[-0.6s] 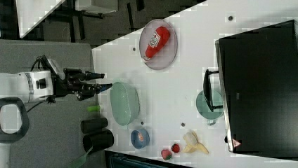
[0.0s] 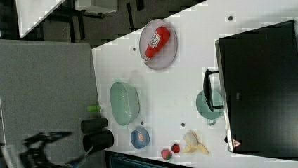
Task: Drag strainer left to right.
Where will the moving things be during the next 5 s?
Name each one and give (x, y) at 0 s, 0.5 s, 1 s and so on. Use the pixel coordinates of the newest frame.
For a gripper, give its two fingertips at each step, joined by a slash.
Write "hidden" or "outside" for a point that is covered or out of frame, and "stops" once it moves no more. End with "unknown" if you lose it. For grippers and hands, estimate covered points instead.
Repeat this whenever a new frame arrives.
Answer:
green oval strainer: (125, 103) (125, 103) (125, 103) (125, 103) (125, 103) (129, 103) (134, 103) (141, 102) (152, 100) (162, 99) (172, 99)
robot gripper: (73, 133)/(86, 159) (80, 116)/(88, 133) (91, 104)/(96, 118) (108, 101)/(112, 116) (125, 98)/(127, 114) (132, 96)/(134, 114) (137, 95)/(140, 114) (145, 92)/(147, 113) (157, 89)/(159, 111) (171, 89)/(172, 111) (184, 88)/(184, 111)

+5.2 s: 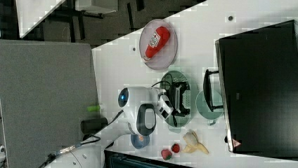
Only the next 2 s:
robot gripper: (189, 87)/(189, 111) (185, 89)/(188, 110) (163, 92)/(167, 113) (126, 96)/(130, 120) (90, 101)/(94, 127)

